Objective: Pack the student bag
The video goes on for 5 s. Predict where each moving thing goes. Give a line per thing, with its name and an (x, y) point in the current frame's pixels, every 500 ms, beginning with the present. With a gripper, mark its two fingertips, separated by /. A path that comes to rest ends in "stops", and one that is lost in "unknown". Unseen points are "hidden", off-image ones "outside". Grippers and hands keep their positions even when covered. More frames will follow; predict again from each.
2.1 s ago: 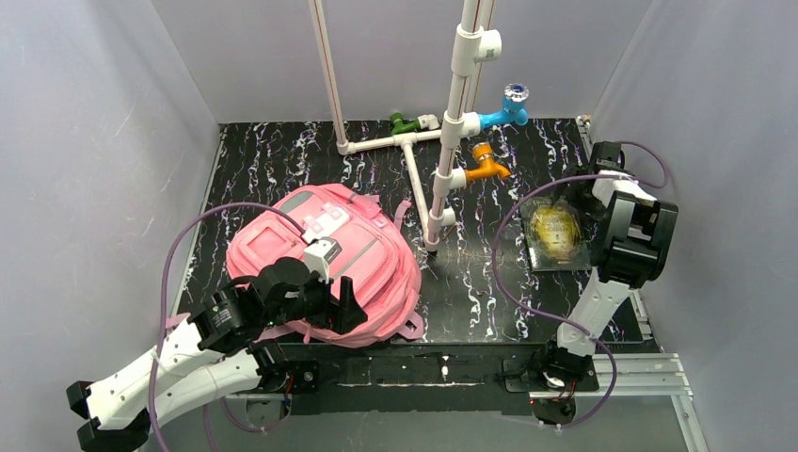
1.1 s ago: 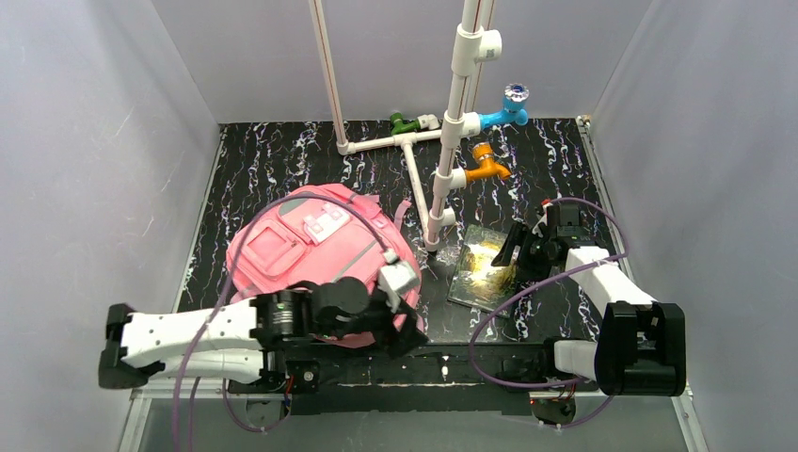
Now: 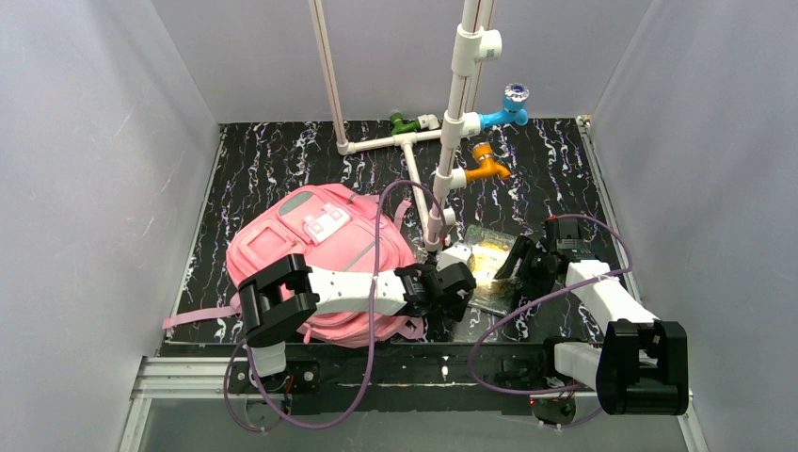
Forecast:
dark green and gold book: (490, 267) (489, 265) (487, 263) (482, 268) (475, 273) (476, 273) (479, 273) (467, 268) (458, 263) stops
robot's left gripper: (435, 296)/(458, 306) (439, 290)/(455, 296) (444, 291)/(459, 297) (443, 297)/(460, 304) (443, 298)/(463, 308) (436, 298)/(458, 310) (442, 287)/(465, 300) (412, 263)/(438, 276) (423, 273)/(448, 292) (452, 281)/(474, 306) (420, 274)/(443, 287)
robot's right gripper: (497, 275)/(519, 289) (494, 277)/(513, 289) (495, 274)/(509, 283) (489, 249)/(497, 256) (474, 251)/(480, 258) (484, 244)/(507, 258) (488, 274)/(508, 287) (479, 265)/(493, 275) (470, 257)/(481, 266) (470, 240)/(479, 249) (477, 264)/(494, 277)

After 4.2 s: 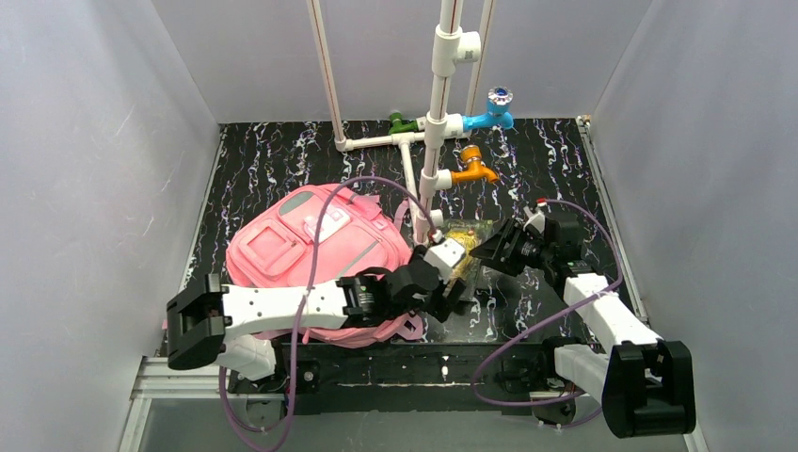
dark green and gold book: (461, 257) (461, 261) (461, 264) (458, 256) (455, 251) (453, 250) (452, 248) (463, 264) (463, 286) (439, 290) (464, 300)
robot's left gripper: (433, 275)/(457, 297) (448, 282)/(471, 307) (421, 274)/(443, 286) (427, 282)/(449, 296) (441, 287)/(463, 311) (446, 280)/(468, 305) (448, 274)/(452, 278) (461, 277)/(466, 282) (432, 288)/(438, 291) (410, 283)/(414, 289) (440, 300)/(443, 307)
robot's right gripper: (470, 251)/(481, 260) (473, 238)/(485, 249) (475, 274)/(491, 287) (466, 277)/(477, 287) (465, 266)/(474, 277) (463, 263)/(471, 275) (461, 249)/(470, 261) (505, 203)/(534, 215) (498, 225)/(530, 234) (483, 234)/(509, 253) (492, 260)/(521, 279)

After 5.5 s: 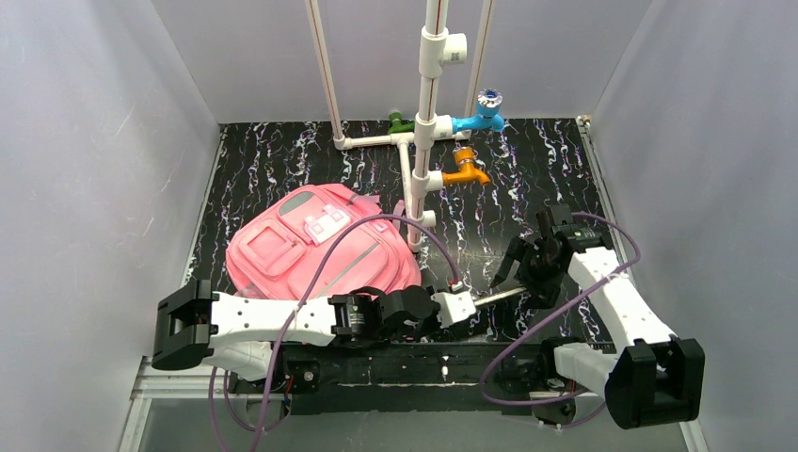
dark green and gold book: (476, 307) (475, 308) (474, 307) (470, 288) (461, 241) (464, 236) (455, 246) (439, 268) (442, 300) (439, 303) (444, 307)
robot's left gripper: (442, 310)/(445, 316) (440, 311)/(443, 318) (442, 314)/(447, 328) (401, 280)/(434, 301) (383, 278)/(397, 259) (433, 260)/(438, 248) (439, 252)/(441, 248) (410, 265)/(411, 263) (406, 291)/(406, 290) (407, 291)/(407, 290) (378, 265)/(396, 263)
robot's right gripper: (492, 286)/(522, 305) (492, 279)/(506, 300) (500, 289)/(502, 292) (489, 270)/(492, 273) (490, 234)/(491, 237) (497, 227)/(495, 230) (498, 236)/(497, 239) (478, 255)/(491, 270) (469, 282)/(474, 289) (465, 299)/(466, 301) (462, 301)/(463, 303)

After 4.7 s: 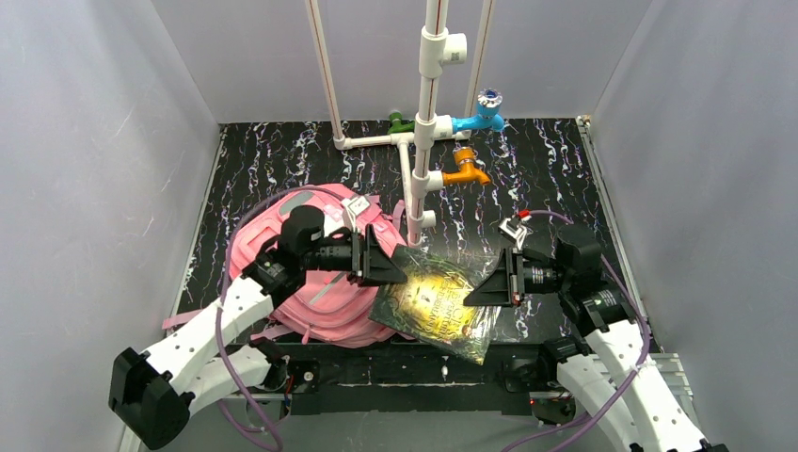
pink backpack: (325, 265) (325, 265) (324, 264) (320, 264) (322, 273) (324, 276) (328, 280) stops
dark green and gold book: (438, 303) (447, 309) (449, 310) (447, 308) (420, 306) (382, 289) (361, 280) (352, 277) (348, 277) (343, 276) (336, 273)
robot's left gripper: (399, 282)/(406, 278) (360, 280)/(386, 296) (353, 271)/(377, 293) (350, 271)/(353, 273) (342, 267)/(346, 269) (341, 268)/(344, 270) (334, 273)/(337, 275) (333, 279)/(337, 281) stops
robot's right gripper: (463, 299)/(464, 300) (470, 303)/(472, 304) (473, 305)/(475, 306) (473, 307)/(475, 308) (431, 295)/(433, 297) (404, 276)/(406, 278) (377, 270)/(378, 272) (364, 263)/(366, 265) (357, 261)/(370, 270) (372, 278)/(376, 280) (361, 256)/(371, 261)

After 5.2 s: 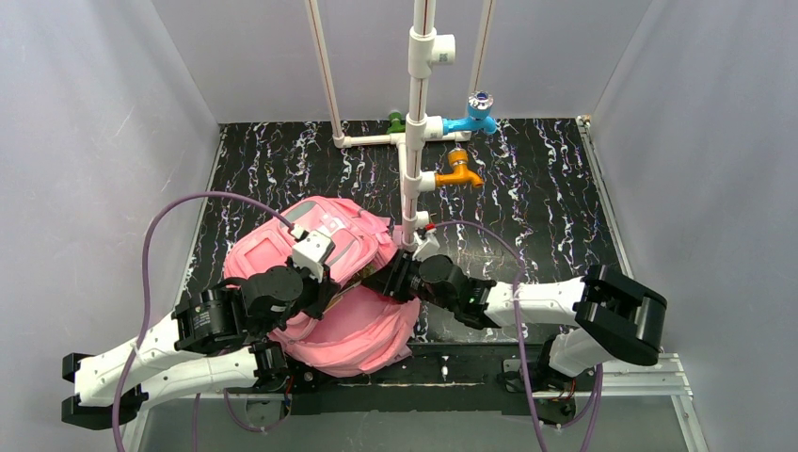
pink backpack: (325, 285) (322, 277) (318, 269) (313, 264) stops
robot's left gripper: (337, 282)/(340, 284) (346, 285)/(349, 287) (359, 265)/(362, 266) (348, 257)/(366, 257) (274, 264)/(315, 259) (252, 290)/(290, 287) (239, 307)/(273, 304) (262, 318)/(294, 311) (301, 321)/(320, 304) (306, 296)/(309, 295) (292, 299)/(295, 297)
robot's right gripper: (363, 279)/(372, 282) (361, 263)/(369, 264) (396, 293)/(410, 289) (352, 339)/(370, 325) (308, 336)/(330, 323) (309, 336)/(325, 331) (308, 325)/(324, 322) (327, 323)/(327, 323) (330, 325)/(330, 325) (353, 307)/(353, 307) (358, 322)/(367, 314)

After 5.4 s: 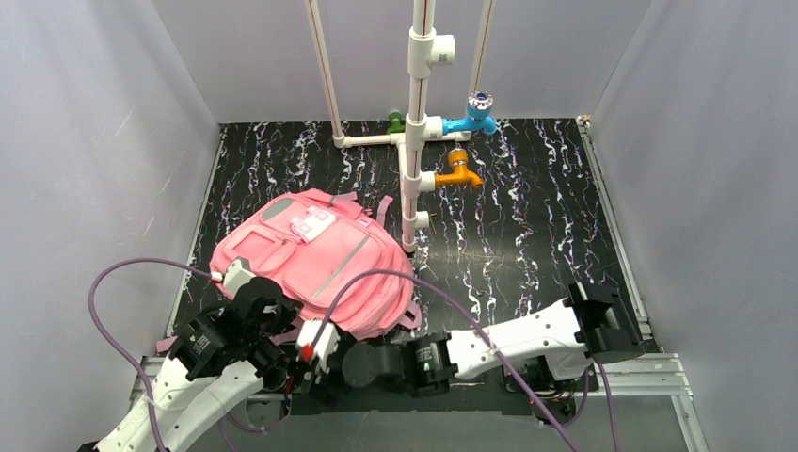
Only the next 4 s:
pink backpack: (315, 265) (317, 266) (318, 267) (320, 268) (321, 270) (323, 272) (312, 285) stops
robot's left gripper: (299, 306)/(301, 303) (300, 310)/(302, 308) (303, 312)/(306, 310) (307, 312)/(309, 310) (308, 314)/(310, 311) (306, 307)/(308, 305) (273, 318)/(276, 315) (258, 310)/(285, 297) (363, 293)/(385, 299)
robot's right gripper: (301, 383)/(315, 346) (312, 346)/(316, 319) (301, 332)/(305, 316) (315, 317)/(315, 317) (344, 318)/(344, 318) (386, 304)/(386, 304) (396, 283)/(396, 283) (390, 286)/(390, 286) (387, 282)/(387, 282)

